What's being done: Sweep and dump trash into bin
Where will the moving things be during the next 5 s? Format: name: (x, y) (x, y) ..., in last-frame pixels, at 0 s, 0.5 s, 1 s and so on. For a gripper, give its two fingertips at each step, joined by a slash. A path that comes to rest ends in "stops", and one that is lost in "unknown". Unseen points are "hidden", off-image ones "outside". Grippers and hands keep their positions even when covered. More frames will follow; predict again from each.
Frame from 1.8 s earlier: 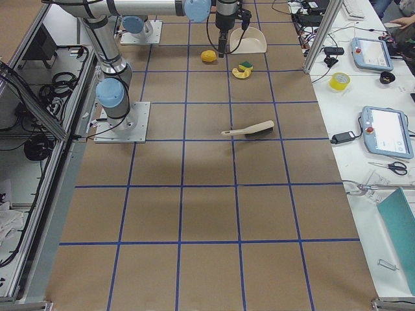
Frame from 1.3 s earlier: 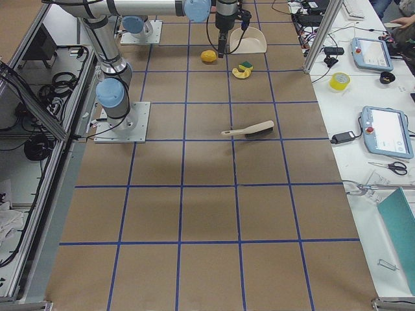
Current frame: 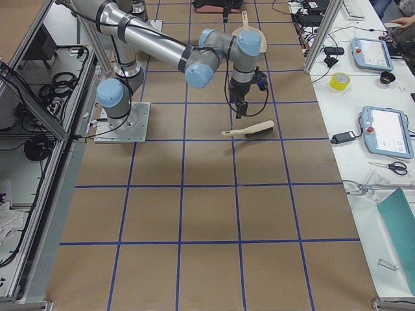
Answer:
beige hand brush with black bristles: (252, 130) (252, 130) (252, 130) (252, 130) (252, 130) (252, 128) (253, 127) (252, 120) (248, 101) (244, 84) (241, 76)
robot's left gripper: (229, 15)/(226, 23) (239, 16)/(229, 22) (248, 20)/(234, 20) (250, 21)/(237, 22) (250, 22)/(237, 23) (249, 23)/(238, 24) (246, 25)/(241, 25) stops
robot's right gripper: (232, 103)/(238, 118) (227, 121)/(233, 136) (226, 128)/(232, 142) (227, 132)/(231, 141) (229, 131)/(233, 139) (230, 132)/(232, 138) (229, 131)/(230, 135) (231, 121)/(232, 125) (229, 96)/(230, 99) (222, 77)/(221, 80) (216, 71)/(215, 74)

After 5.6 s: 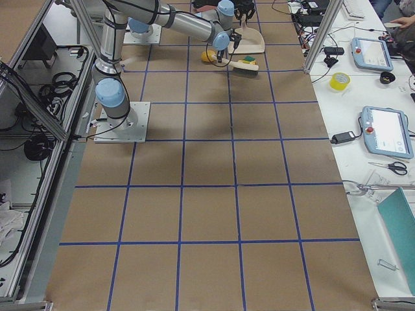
beige hand brush with black bristles: (239, 66) (241, 51) (243, 39) (244, 37) (246, 37) (248, 39) (251, 43) (258, 55) (259, 62) (258, 66) (253, 62)
green and yellow sponge: (249, 60) (252, 55) (255, 52) (255, 55) (255, 56) (255, 56) (255, 56) (255, 56) (255, 56) (255, 56) (254, 52)
yellow croissant-shaped piece: (244, 64) (249, 58) (253, 55) (253, 60) (253, 62) (253, 62) (253, 62) (253, 62) (253, 61) (253, 60) (252, 56)
robot's right gripper: (221, 59)/(220, 62) (225, 44)/(224, 47) (224, 28)/(222, 31) (224, 26)/(223, 29) (229, 33)/(228, 36) (230, 33)/(229, 36) (232, 38)/(231, 40) (239, 50)/(238, 53) (244, 61)/(244, 64) (240, 62)/(239, 65) (233, 61)/(232, 64)

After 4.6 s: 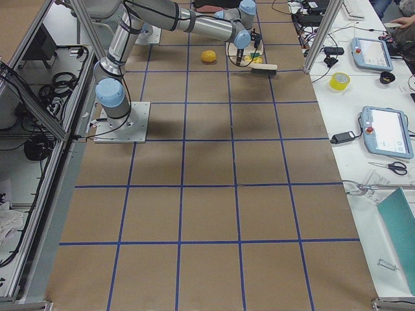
beige hand brush with black bristles: (257, 67) (252, 60) (246, 53) (246, 48) (246, 44) (239, 44) (224, 47) (209, 50) (203, 54) (203, 55) (206, 46)
beige dustpan: (245, 41) (245, 42) (244, 42) (244, 42) (244, 42) (237, 42) (223, 41) (210, 41) (205, 41) stops
green and yellow sponge: (255, 56) (254, 51) (253, 45) hidden hidden hidden hidden (211, 38) stops
yellow croissant-shaped piece: (253, 60) (251, 54) (249, 48) (248, 46) (246, 45) (238, 44) (226, 43) (213, 43) (209, 44) stops
round orange-yellow lump: (208, 56) (208, 56) (208, 56) (208, 56) (208, 56) (208, 56) (208, 56) (208, 56) (208, 55) (209, 51) (213, 44)
robot's left gripper: (244, 26)/(239, 26) (244, 27)/(239, 27) (244, 27)/(239, 27) (244, 27)/(239, 27) (244, 27)/(239, 27) (243, 24)/(238, 24) (226, 17)/(221, 17) (210, 21)/(205, 21) (207, 24)/(202, 24) stops
robot's right gripper: (238, 62)/(238, 65) (232, 59)/(231, 62) (228, 50)/(227, 52) (224, 39)/(223, 42) (227, 37)/(225, 40) (225, 40)/(223, 43) (209, 46)/(208, 48) (188, 44)/(187, 46) (181, 47)/(180, 49) (183, 53)/(182, 55) (189, 40)/(187, 43)

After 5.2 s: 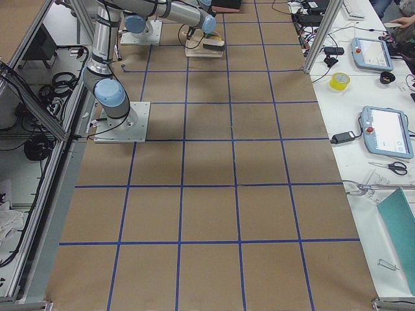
beige hand brush with black bristles: (207, 43) (206, 43) (201, 45) (196, 48) (204, 51) (213, 54) (223, 63) (233, 80) (243, 97) (250, 105) (252, 108)
beige dustpan: (205, 43) (205, 43) (206, 42) (206, 42) (208, 41) (211, 41) (214, 35) (218, 20) (223, 6) hidden hidden
round orange-yellow lump: (215, 41) (215, 41) (214, 45) (213, 49) (215, 49) (217, 48) (219, 41) (222, 24) (224, 7) hidden hidden
robot's left gripper: (207, 26)/(203, 26) (208, 25)/(204, 25) (209, 25)/(204, 25) (209, 25)/(204, 25) (209, 24)/(205, 24) (210, 26)/(205, 26) (216, 24)/(211, 25) (224, 12)/(219, 13) outside outside outside
robot's right gripper: (190, 36)/(188, 39) (189, 37)/(187, 40) (180, 41)/(179, 43) (177, 41)/(175, 44) (175, 42)/(173, 44) (188, 49)/(187, 52) (205, 63)/(204, 66) (215, 87)/(214, 90) (219, 98)/(219, 102) (225, 102)/(225, 106) (226, 106)/(226, 110)

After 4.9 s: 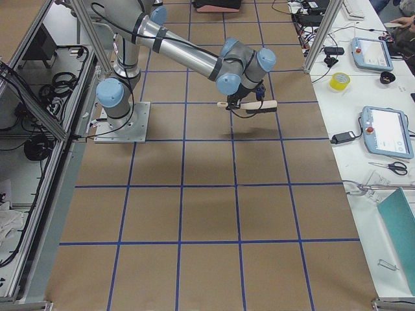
beige hand brush with black bristles: (252, 106) (253, 117) (254, 124) (255, 126) (254, 127) (253, 127) (251, 128) (250, 128) (248, 131) stops
robot's left gripper: outside outside outside outside outside outside outside outside outside outside (249, 3)/(244, 4)
robot's right gripper: (227, 105)/(227, 109) (225, 114)/(225, 119) (230, 122)/(230, 126) (231, 125)/(231, 129) (230, 125)/(230, 130) (229, 125)/(229, 129) (227, 125)/(227, 129) (226, 127)/(226, 131) (228, 121)/(228, 135) (228, 110)/(229, 126) (235, 91)/(235, 107)

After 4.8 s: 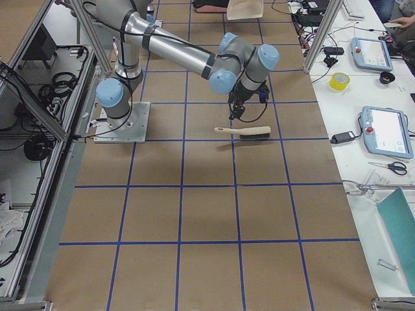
beige dustpan: (245, 6) (246, 23) (247, 36) (248, 39) stops
robot's left gripper: outside (249, 13)/(244, 14) (248, 24)/(243, 24) (247, 27)/(243, 27) (253, 21)/(241, 22) (247, 9)/(234, 11) (232, 0)/(220, 4) outside outside outside outside
robot's right gripper: (230, 102)/(231, 117) (241, 77)/(240, 93) (240, 52)/(239, 65) (236, 47)/(235, 59) (235, 45)/(234, 57) (232, 42)/(231, 54) (229, 43)/(228, 55) (226, 46)/(225, 58) stops

